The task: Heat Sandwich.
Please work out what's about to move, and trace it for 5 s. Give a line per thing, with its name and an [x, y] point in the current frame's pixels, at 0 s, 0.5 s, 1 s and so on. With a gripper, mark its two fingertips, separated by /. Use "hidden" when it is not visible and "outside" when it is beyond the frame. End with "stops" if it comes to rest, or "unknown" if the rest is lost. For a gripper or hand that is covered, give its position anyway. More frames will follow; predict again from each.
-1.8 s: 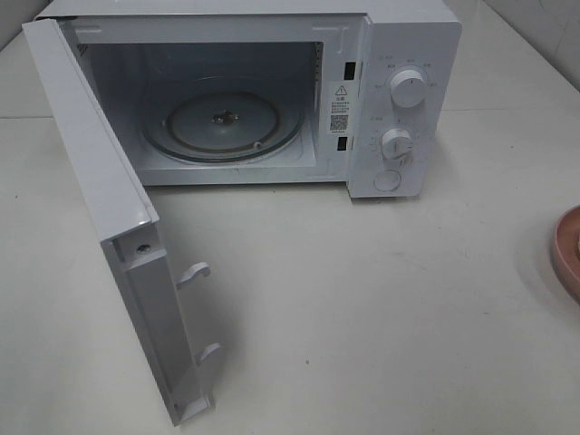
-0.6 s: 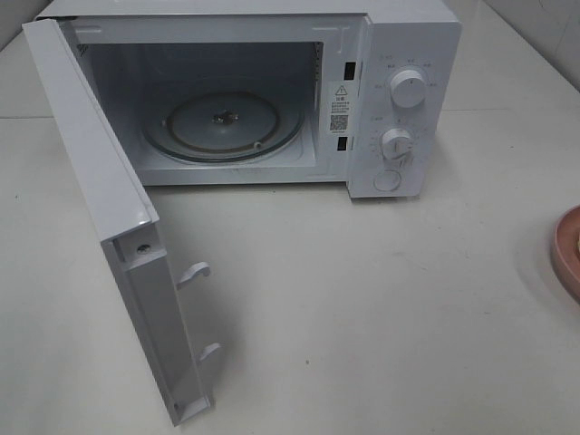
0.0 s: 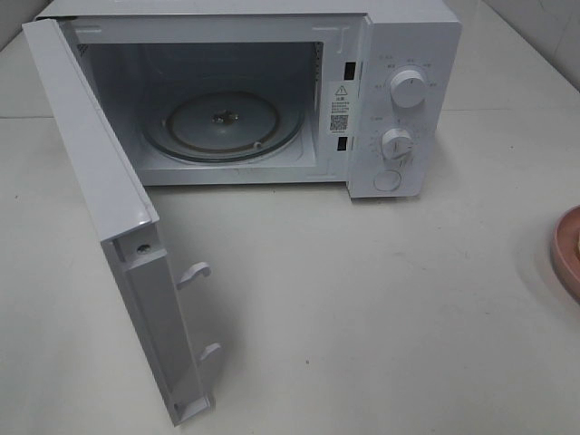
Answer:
white microwave door: [112, 205] [112, 205] [112, 205] [112, 205] [112, 205] [112, 205] [112, 205] [112, 205] [112, 205] [130, 200] [196, 140]
black robot gripper: outside outside outside outside outside outside outside outside [15, 185]/[4, 148] [65, 173]/[55, 136] [148, 159]/[137, 119]

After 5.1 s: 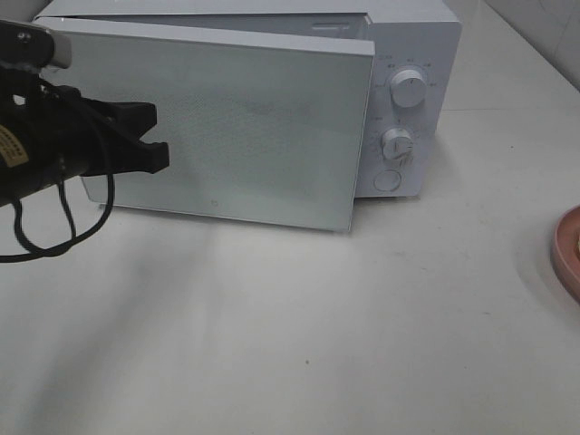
white microwave door: [212, 125] [211, 124] [211, 117] [209, 112] stops
black robot gripper: [166, 156]/[154, 116] [250, 132]/[226, 96] [301, 120]/[273, 88] [334, 113]/[304, 85] [346, 109]/[316, 84] [335, 111]/[305, 87] [323, 114]/[293, 90] [296, 125]/[273, 102] [252, 164]/[234, 131] [146, 193]/[125, 142] outside

